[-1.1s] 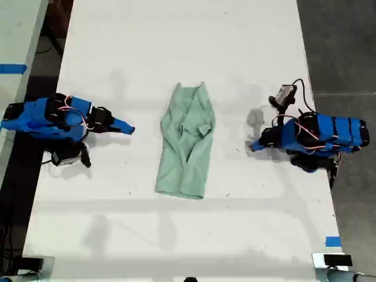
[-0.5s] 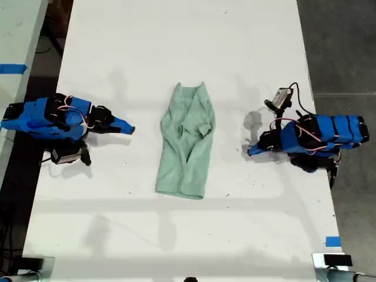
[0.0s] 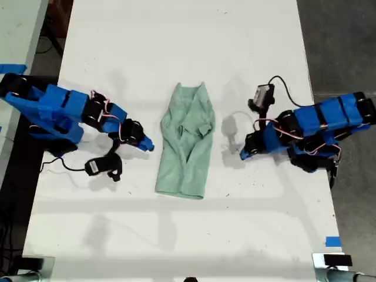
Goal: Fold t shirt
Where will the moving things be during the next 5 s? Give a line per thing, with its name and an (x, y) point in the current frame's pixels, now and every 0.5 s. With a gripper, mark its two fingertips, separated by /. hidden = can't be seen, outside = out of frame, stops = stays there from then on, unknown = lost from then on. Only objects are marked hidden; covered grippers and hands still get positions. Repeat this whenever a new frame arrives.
green t-shirt: (186, 143) (186, 143) (186, 143) (185, 143) (183, 139) (184, 125) stops
robot's left gripper: (150, 148)/(151, 148) (160, 178)/(171, 181) (167, 185)/(168, 185) (172, 188)/(172, 188) (178, 175)/(178, 175) (172, 107)/(179, 104) (152, 86)/(160, 83) (124, 118)/(124, 118) (128, 141)/(131, 139) (127, 144)/(127, 143) (127, 144)/(130, 143)
robot's right gripper: (240, 155)/(240, 155) (209, 177)/(221, 176) (204, 182)/(216, 181) (207, 183)/(208, 182) (195, 163)/(196, 163) (202, 99)/(211, 100) (230, 93)/(244, 95) (250, 133)/(251, 134) (252, 148)/(256, 150) (252, 154)/(260, 154) (252, 154)/(260, 154)

